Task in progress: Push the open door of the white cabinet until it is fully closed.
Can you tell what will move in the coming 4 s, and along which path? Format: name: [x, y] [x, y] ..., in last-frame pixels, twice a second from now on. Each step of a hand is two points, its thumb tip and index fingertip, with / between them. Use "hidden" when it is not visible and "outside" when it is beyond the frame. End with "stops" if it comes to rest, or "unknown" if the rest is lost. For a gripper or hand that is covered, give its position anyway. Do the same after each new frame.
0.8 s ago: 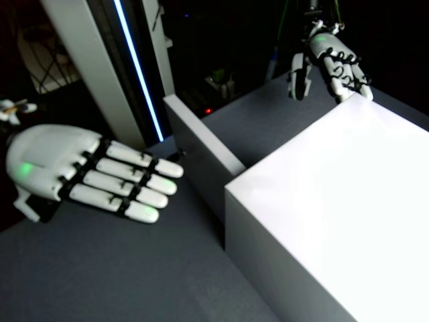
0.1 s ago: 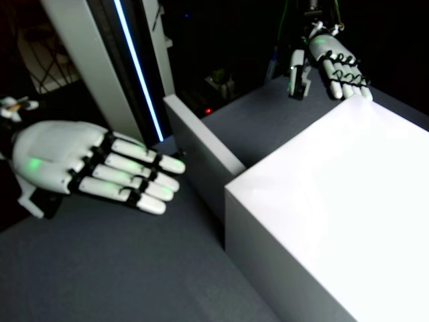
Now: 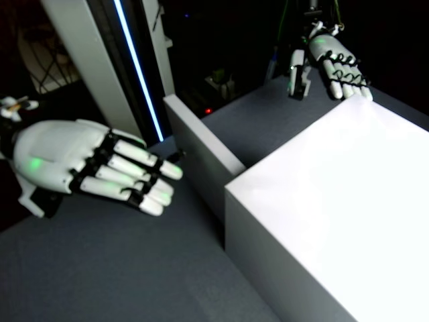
white cabinet door: [204, 162] [204, 162] [211, 160] [225, 156] [240, 154] [253, 154] hidden hidden hidden
left robot hand: [145, 146]/[180, 175] [147, 136]/[183, 165] [163, 126]/[196, 153] [180, 129]/[212, 145] [198, 132]/[228, 139] [214, 133]/[245, 138] [221, 136]/[256, 141] [227, 138]/[267, 144] [232, 140]/[276, 146]
right robot hand: [330, 84]/[339, 97] [332, 86]/[340, 98] [337, 84]/[348, 98] [337, 84]/[348, 98] [337, 84]/[349, 98] [339, 83]/[351, 97] [340, 82]/[352, 96] stops

